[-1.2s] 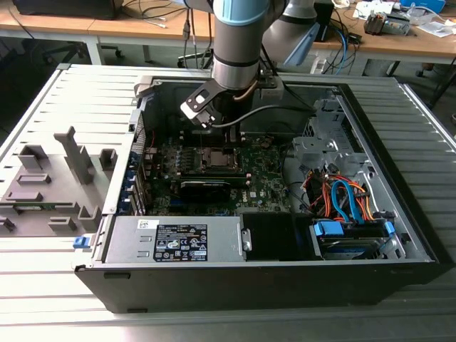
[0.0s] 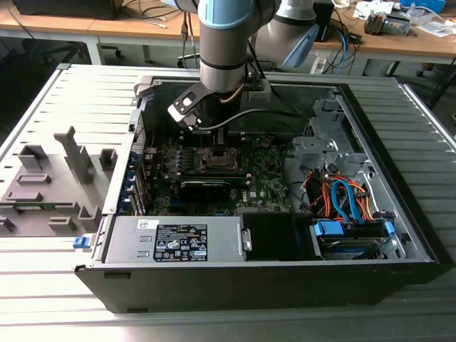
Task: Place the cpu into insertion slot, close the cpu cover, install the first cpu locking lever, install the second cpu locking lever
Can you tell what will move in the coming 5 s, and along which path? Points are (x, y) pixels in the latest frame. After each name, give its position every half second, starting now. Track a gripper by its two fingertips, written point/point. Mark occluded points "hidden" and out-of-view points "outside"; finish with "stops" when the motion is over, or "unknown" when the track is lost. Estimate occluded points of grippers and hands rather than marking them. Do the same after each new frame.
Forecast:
gripper: (217, 155)/(217, 155) (211, 156)/(211, 155) (211, 158)/(211, 158) (211, 159)/(211, 159) (211, 159)/(211, 158) (212, 156)/(212, 156) (218, 155)/(218, 155) (220, 154)/(220, 154) (223, 154)/(223, 154) (224, 153)/(224, 153) (225, 149)/(225, 149)

